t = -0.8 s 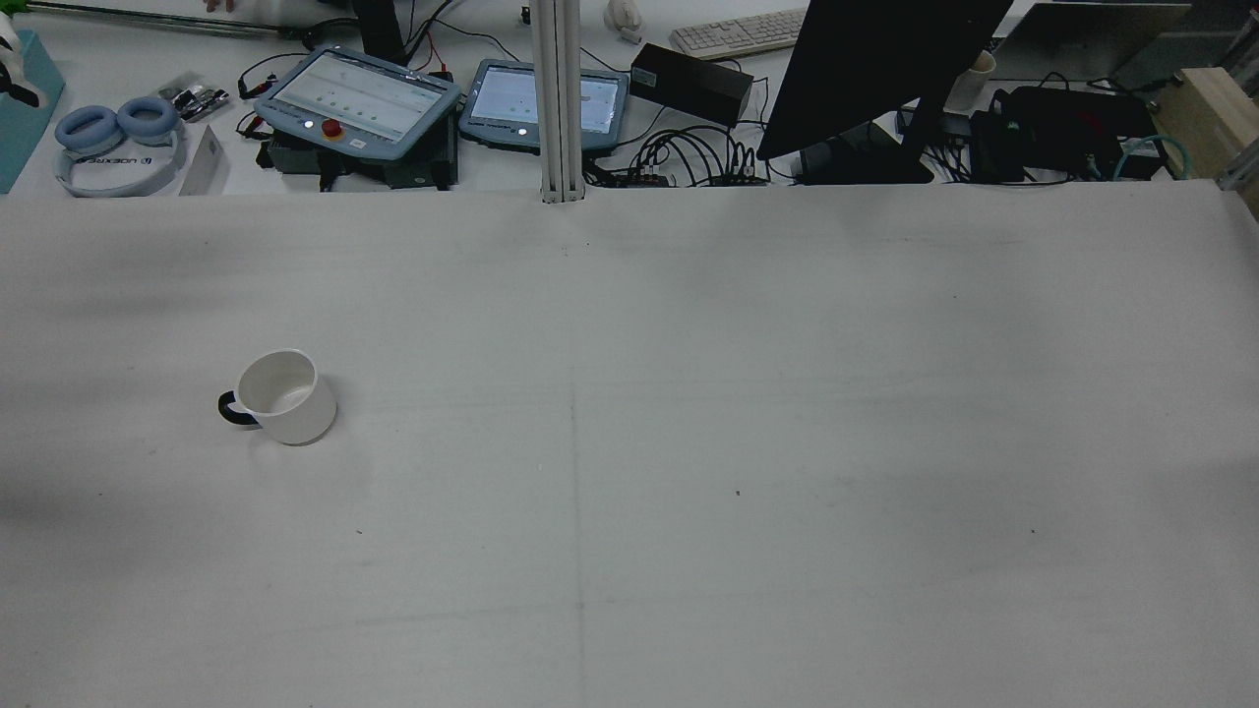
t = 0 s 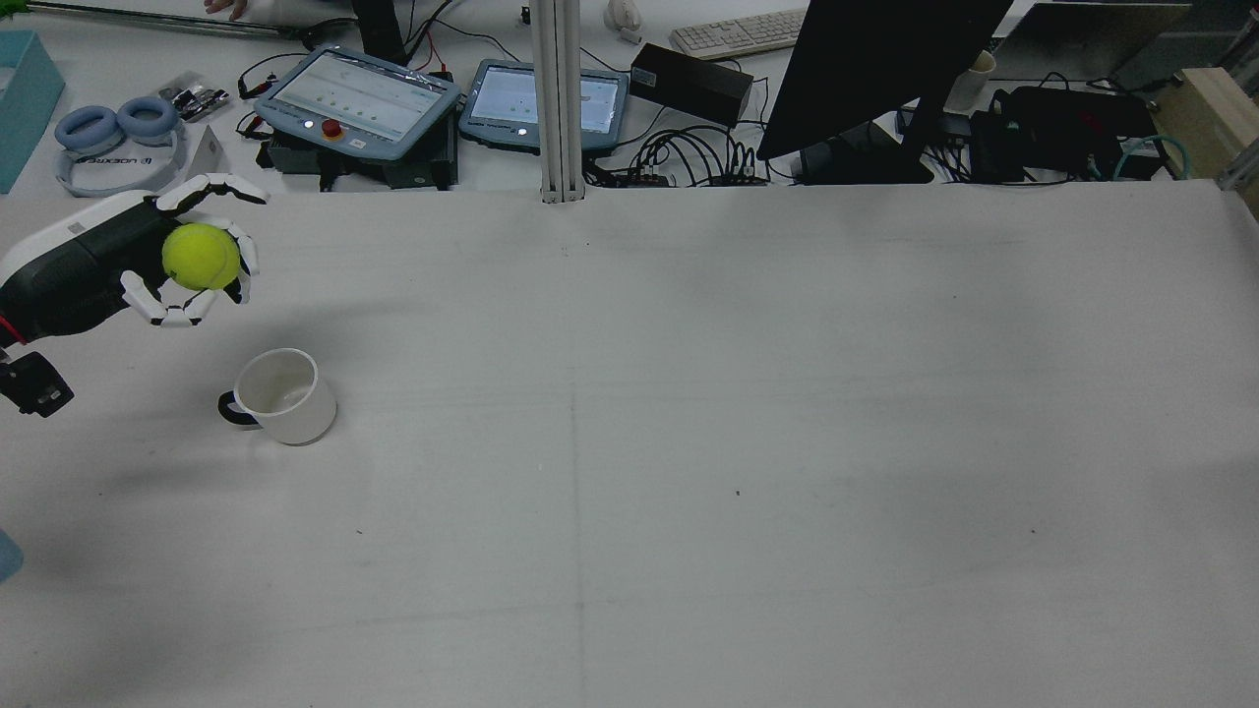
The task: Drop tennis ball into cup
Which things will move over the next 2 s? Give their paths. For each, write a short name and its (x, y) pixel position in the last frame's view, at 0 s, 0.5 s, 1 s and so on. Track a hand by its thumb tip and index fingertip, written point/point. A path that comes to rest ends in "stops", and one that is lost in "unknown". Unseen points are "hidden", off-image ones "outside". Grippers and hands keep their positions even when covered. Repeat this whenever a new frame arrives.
yellow tennis ball: (201, 256) (200, 288) (276, 388) stops
five-fingered robot hand: (214, 289)/(238, 299) (207, 317)/(243, 312) (218, 319)/(254, 309) outside outside

